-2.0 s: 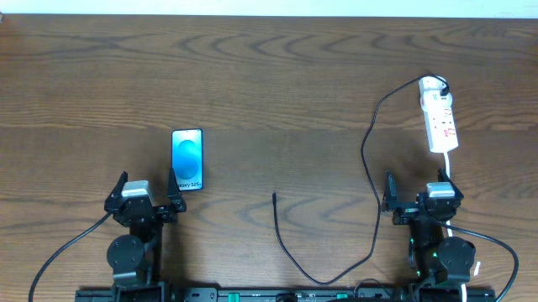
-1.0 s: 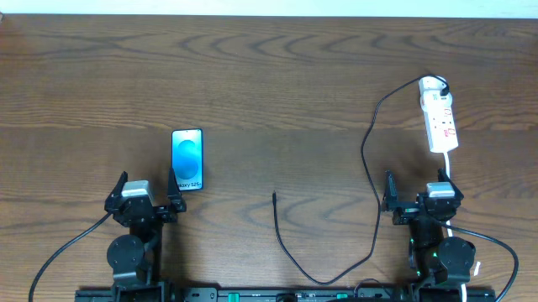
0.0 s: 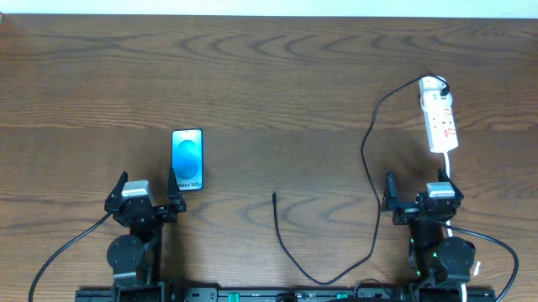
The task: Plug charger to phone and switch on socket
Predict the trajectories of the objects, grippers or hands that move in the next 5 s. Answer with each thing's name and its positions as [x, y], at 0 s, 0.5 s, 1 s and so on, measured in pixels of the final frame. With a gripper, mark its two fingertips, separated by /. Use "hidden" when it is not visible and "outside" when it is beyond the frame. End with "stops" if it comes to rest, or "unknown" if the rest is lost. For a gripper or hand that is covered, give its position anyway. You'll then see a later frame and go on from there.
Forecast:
robot's left gripper: [129, 174]/[172, 170] [129, 174]/[172, 170] [130, 174]/[172, 171] [131, 168]/[174, 166] [120, 142]/[166, 140] [129, 141]/[172, 137] [140, 144]/[165, 142] [136, 144]/[179, 140] [152, 148]/[194, 146] [157, 146]/[197, 143] [160, 144]/[199, 141]

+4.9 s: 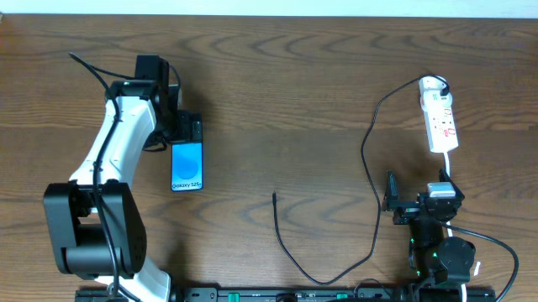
robot's left gripper: [159, 140]/[198, 137] [164, 156]/[202, 152] [169, 153]/[207, 151] [167, 153]/[205, 150] [170, 156]/[207, 153] stops

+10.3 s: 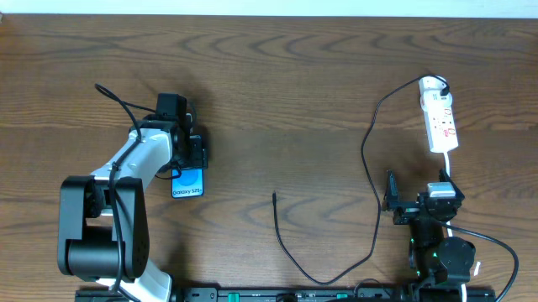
blue-screen smartphone: [187, 167] [187, 166] [186, 166] [186, 166] [186, 166] [186, 166] [186, 166] [186, 166] [199, 160] [212, 154] [246, 139]
robot's left gripper: [175, 163]/[201, 161] [175, 162]/[201, 160] [171, 163]/[205, 160] [171, 165]/[205, 162] [171, 166]/[205, 164] [174, 166]/[201, 164] [174, 166]/[201, 164] [174, 166]/[201, 164] [170, 158]/[198, 156] [202, 156]/[226, 150] [239, 145]/[252, 129]

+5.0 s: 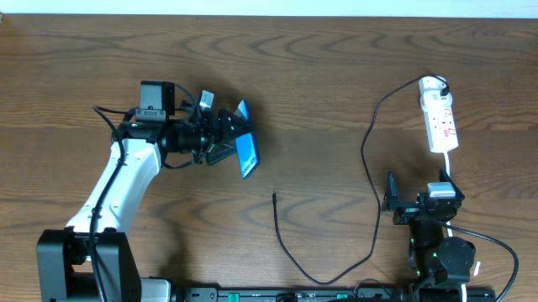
blue-screen smartphone: [246, 139] [256, 142] [257, 144] [258, 145] [258, 145] [258, 145] [258, 145] [258, 145] [258, 145] [255, 143] [250, 116]
robot's left gripper: [239, 145]/[252, 129] [253, 153]/[257, 124] [256, 156]/[258, 122] [256, 157]/[258, 122] [256, 157]/[258, 122] [256, 157]/[258, 122] [256, 157]/[258, 122] [256, 157]/[258, 122] [256, 157]/[258, 122] [253, 155]/[256, 122] [245, 125]/[251, 100]

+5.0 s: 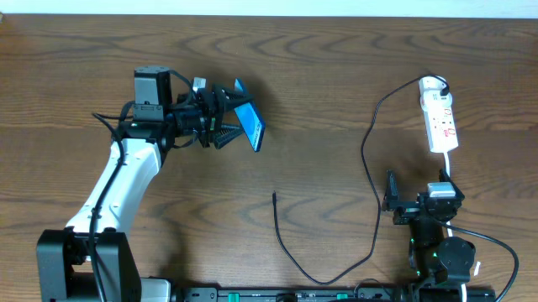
blue-screen smartphone: [250, 116] [244, 109] [238, 97] [236, 91] [235, 89] [244, 91] [256, 93] [263, 93] [264, 91] stops
robot's left gripper: [245, 125]/[251, 100] [239, 119]/[245, 93] [234, 105]/[240, 79] [233, 99]/[237, 73] [233, 99]/[237, 73] [239, 101]/[245, 75] [249, 103]/[256, 77] [261, 104]/[267, 77] [261, 103]/[267, 76] [259, 102]/[263, 74] [259, 102]/[262, 74]
robot's right gripper: [391, 173]/[438, 170] [391, 173]/[438, 170] [391, 173]/[438, 170] [388, 170]/[434, 164] [378, 173]/[420, 161] [363, 146]/[400, 131] [344, 123]/[369, 106] [342, 120]/[363, 104] [330, 102]/[348, 88] [300, 101]/[322, 90] [281, 112]/[305, 99]

